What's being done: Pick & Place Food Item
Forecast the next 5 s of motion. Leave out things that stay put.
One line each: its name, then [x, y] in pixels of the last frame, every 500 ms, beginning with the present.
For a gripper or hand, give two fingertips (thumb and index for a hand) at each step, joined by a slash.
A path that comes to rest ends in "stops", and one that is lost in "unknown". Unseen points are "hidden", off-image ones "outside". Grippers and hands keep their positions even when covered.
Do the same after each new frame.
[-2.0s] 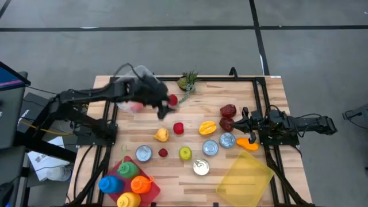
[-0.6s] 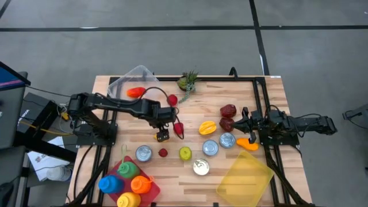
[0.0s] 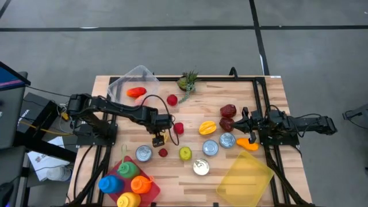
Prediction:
yellow pear: [162, 137] [167, 135] [175, 126] [179, 98] [166, 76] [154, 55] [152, 57] [153, 65] [155, 74] [141, 67] [131, 81]
robot's left gripper: [159, 129]/[162, 139] [165, 130]/[167, 138] [174, 123]/[178, 129] [180, 89]/[181, 95] [166, 68]/[165, 77] [151, 52]/[152, 65] [161, 48]/[162, 65] [189, 86]/[187, 96] [149, 69]/[157, 75] [138, 66]/[146, 70] [129, 77]/[137, 82]

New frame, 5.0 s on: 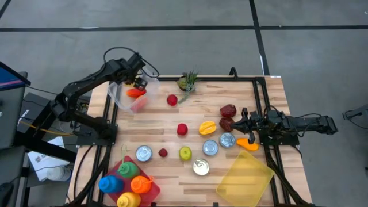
yellow pear: [131, 81] [130, 87] [129, 94] [128, 97] [128, 99] [127, 101] [127, 102] [127, 102] [127, 102] [127, 102] hidden
yellow starfruit: [208, 128] [208, 128] [208, 128] [208, 128] [208, 128] [208, 128] [207, 127] [207, 125] [209, 120] [208, 105] [183, 96]
robot's left gripper: [129, 77]/[137, 82] [128, 82]/[136, 86] [128, 86]/[137, 90] [126, 90]/[136, 96] [170, 83]/[176, 88] [207, 114]/[212, 123] [206, 124]/[210, 133] [205, 123]/[207, 128] [208, 120]/[208, 120] [203, 104]/[203, 105] [177, 97]/[177, 97]

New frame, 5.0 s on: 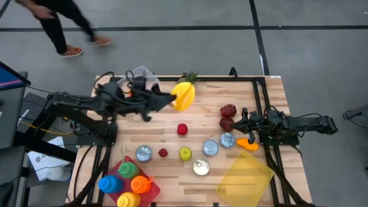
yellow starfruit: [183, 96] [152, 126] [173, 114] [178, 80] [147, 51] [132, 53] [141, 76] [143, 86] [146, 91] stops
passer-by's hand: [51, 12]/[54, 18] [130, 14]/[127, 19] [205, 18]/[202, 22] [293, 16]/[286, 20] [365, 17]/[357, 20] outside outside outside outside outside outside
robot's left gripper: [177, 97]/[177, 97] [149, 122]/[148, 123] [171, 105]/[171, 107] [178, 82]/[178, 83] [140, 51]/[141, 52] [136, 59]/[137, 59] [140, 78]/[141, 78] [143, 84]/[145, 84] [143, 84]/[150, 88] [158, 77]/[164, 82] [186, 93]/[187, 101]

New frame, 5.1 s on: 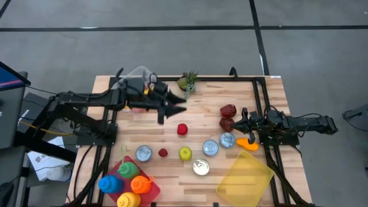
wrinkled dark red pepper: [228, 111] [228, 111] [228, 111] [228, 111] [228, 111] [228, 111] [226, 113] [220, 106] [207, 88] [214, 78] [205, 77]
robot's left gripper: [187, 102]/[187, 110] [177, 116]/[177, 116] [160, 99]/[160, 100] [158, 89]/[158, 94] [149, 74]/[149, 87] [148, 76]/[149, 90] [149, 76]/[149, 90] [148, 75]/[149, 88] [147, 73]/[149, 86] [147, 73]/[149, 86] [160, 73]/[165, 90]
robot's right gripper: [230, 126]/[230, 126] [232, 123]/[232, 123] [238, 123]/[237, 120] [230, 121]/[234, 109] [224, 108]/[232, 98] [224, 111]/[234, 104] [223, 112]/[230, 108] [221, 108]/[224, 106] [208, 85]/[210, 83] [221, 72]/[217, 70] [216, 72]/[211, 70]

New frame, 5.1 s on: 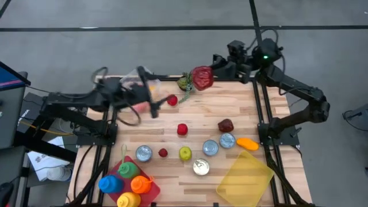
wrinkled dark red pepper: [202, 78] [193, 79] [193, 79] [192, 79] [188, 81] [186, 84] [186, 84] [181, 84] [156, 87] [132, 89] [133, 95]
robot's left gripper: [169, 75]/[175, 93] [173, 70]/[180, 87] [176, 70]/[180, 89] [181, 74]/[185, 93] [184, 75]/[187, 94] [185, 76]/[188, 94] [186, 78]/[188, 93] [180, 72]/[185, 86] [144, 58]/[153, 66] [130, 79]/[140, 84] [127, 88]/[137, 91]
robot's right gripper: [211, 73]/[206, 70] [202, 74]/[198, 72] [201, 75]/[197, 72] [200, 75]/[196, 72] [195, 79]/[191, 77] [193, 80]/[190, 78] [194, 83]/[190, 80] [204, 77]/[195, 73] [208, 77]/[208, 72] [207, 81]/[206, 75] [207, 81]/[206, 76]

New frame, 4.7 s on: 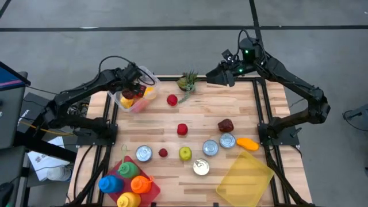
dark red apple: [226, 125] [226, 125] [226, 125] [226, 125] [226, 125] [230, 125] [229, 124] [213, 98] [212, 80] [205, 85] [200, 89]
robot's left gripper: [127, 84]/[137, 88] [126, 87]/[139, 92] [138, 75]/[149, 80] [140, 71]/[149, 76] [141, 71]/[149, 76] [141, 71]/[149, 76] [141, 71]/[149, 76] [147, 65]/[153, 71] [178, 67]/[180, 82] [191, 77]/[194, 93] [193, 81]/[193, 97]
robot's right gripper: [207, 81]/[206, 76] [207, 81]/[206, 76] [220, 104]/[224, 94] [224, 126]/[222, 114] [226, 128]/[224, 116] [226, 131]/[225, 121] [225, 129]/[224, 121] [205, 100]/[205, 90] [208, 83]/[206, 71] [201, 89]/[198, 77] [196, 92]/[193, 80]

